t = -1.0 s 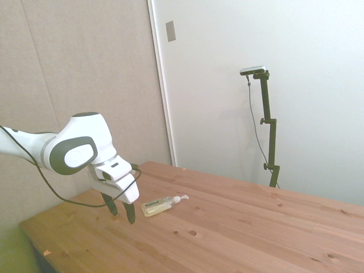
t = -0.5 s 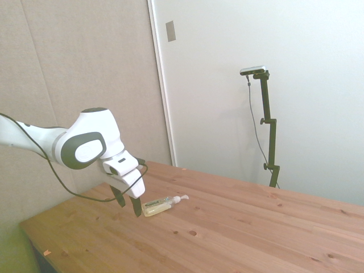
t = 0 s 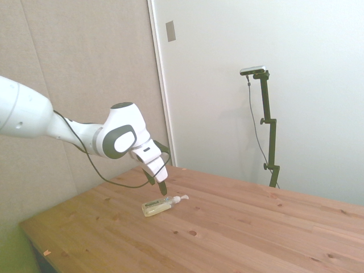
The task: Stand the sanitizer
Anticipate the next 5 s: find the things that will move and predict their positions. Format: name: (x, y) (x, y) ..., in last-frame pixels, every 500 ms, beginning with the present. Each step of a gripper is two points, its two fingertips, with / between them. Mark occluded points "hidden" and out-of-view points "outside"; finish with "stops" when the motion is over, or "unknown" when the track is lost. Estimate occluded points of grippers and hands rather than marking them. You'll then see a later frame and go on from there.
clear sanitizer pump bottle: (161, 205) (161, 205) (161, 205) (161, 205) (161, 206) (165, 205) (176, 197) (192, 185) (201, 186) (201, 190) (197, 192)
gripper: (166, 192)/(156, 182) (181, 193)/(173, 184) (186, 202)/(178, 192) (188, 203)/(181, 194) (186, 201)/(182, 197) (185, 200)/(184, 199) (194, 178)/(194, 178) (199, 155)/(198, 155) (203, 162)/(203, 162) (203, 168)/(203, 168) (198, 170)/(197, 168)

